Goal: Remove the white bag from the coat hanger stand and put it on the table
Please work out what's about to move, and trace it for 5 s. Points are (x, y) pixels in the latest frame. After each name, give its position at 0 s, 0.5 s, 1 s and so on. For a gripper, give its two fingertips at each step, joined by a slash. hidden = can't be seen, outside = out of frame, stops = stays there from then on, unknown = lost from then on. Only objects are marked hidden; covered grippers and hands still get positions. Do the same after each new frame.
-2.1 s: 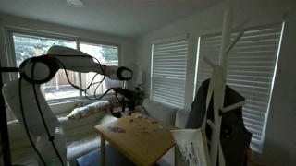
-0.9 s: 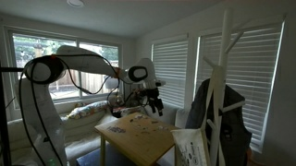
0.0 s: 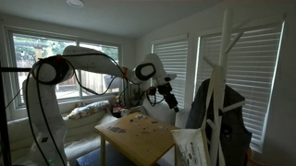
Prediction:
white tote bag: (196, 143) (196, 143) (196, 143) (196, 143) (196, 143) (196, 143) (197, 144) (198, 151) (202, 152) stops
gripper: (178, 112)/(173, 109) (193, 102)/(186, 100) (204, 99)/(197, 98) (211, 98)/(203, 97) (213, 99)/(209, 99) (212, 98)/(211, 98) (210, 89)/(210, 89) (208, 87)/(208, 87) (211, 88)/(207, 88) (211, 94)/(206, 94) (210, 97)/(208, 97)

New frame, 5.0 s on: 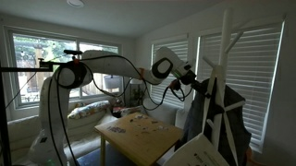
white tote bag: (201, 152) (198, 149) (195, 141) (193, 133) (193, 125) (191, 123) (191, 125) (191, 128) (187, 128) (182, 126) (179, 126)
gripper: (210, 97)/(208, 97) (209, 92)/(209, 92) (204, 74)/(204, 74) (201, 58)/(200, 58) (194, 55)/(193, 55) (191, 55)/(191, 55) (193, 55)/(193, 55) (193, 56)/(193, 56) (191, 59)/(191, 59) (182, 56)/(182, 56) (174, 61)/(174, 61)

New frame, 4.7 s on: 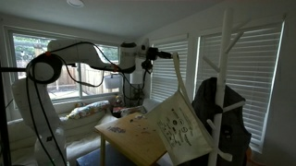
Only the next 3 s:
white tote bag: (180, 125) (178, 127) (170, 125) (159, 122) (156, 123) (156, 129) (156, 129)
gripper: (178, 57)/(178, 57) (170, 66)/(170, 66) (161, 71)/(161, 71) (151, 74)/(151, 74) (146, 78)/(146, 78) (150, 83)/(148, 81) (150, 89)/(145, 86)

